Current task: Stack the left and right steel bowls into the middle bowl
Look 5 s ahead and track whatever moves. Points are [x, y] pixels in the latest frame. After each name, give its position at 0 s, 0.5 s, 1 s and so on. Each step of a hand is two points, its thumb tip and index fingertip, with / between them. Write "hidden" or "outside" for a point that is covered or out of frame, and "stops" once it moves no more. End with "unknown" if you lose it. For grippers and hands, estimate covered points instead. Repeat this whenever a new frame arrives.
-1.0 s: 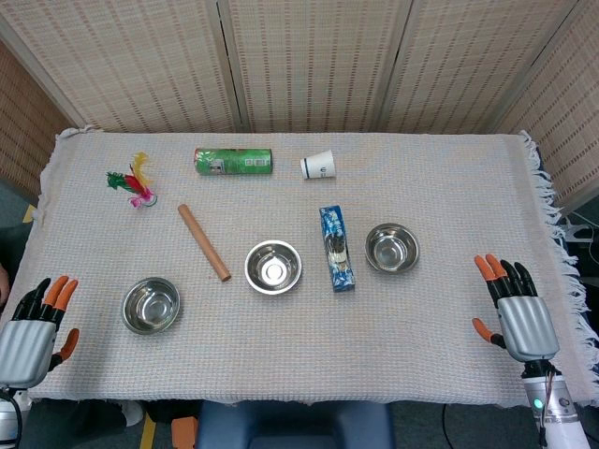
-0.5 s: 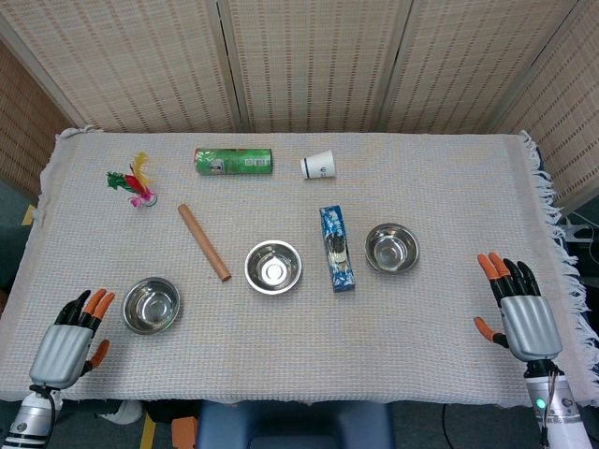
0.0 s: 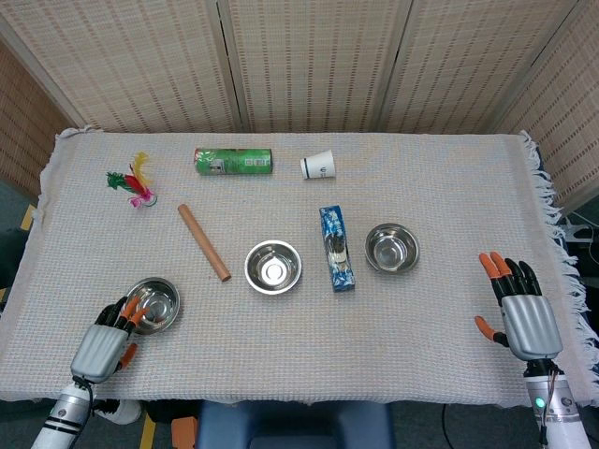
steel bowl: [151, 305] [157, 303] [197, 278] [242, 254] [267, 264] stops
steel bowl: [391, 248] [391, 248] [391, 248] [391, 248] [391, 248] [391, 248] [391, 248] [389, 246] [378, 242] [334, 239] [270, 255]
left hand: [134, 345]/[146, 310] [144, 331]/[149, 312] [178, 301]/[182, 286] [227, 272]/[230, 258] [253, 279]/[256, 265] [256, 296]/[273, 259] [188, 311]/[199, 268] [149, 313]/[155, 268] [142, 310]/[148, 265] [131, 309]/[134, 263] [117, 305]/[117, 258]
right hand: [477, 318]/[481, 254] [476, 319]/[479, 255] [479, 317]/[484, 254] [491, 310]/[501, 247] [491, 309]/[501, 246] [479, 313]/[484, 250] [426, 297]/[410, 241] [397, 280]/[384, 243] [380, 270]/[376, 254] [341, 269]/[335, 252] [284, 280]/[269, 259]

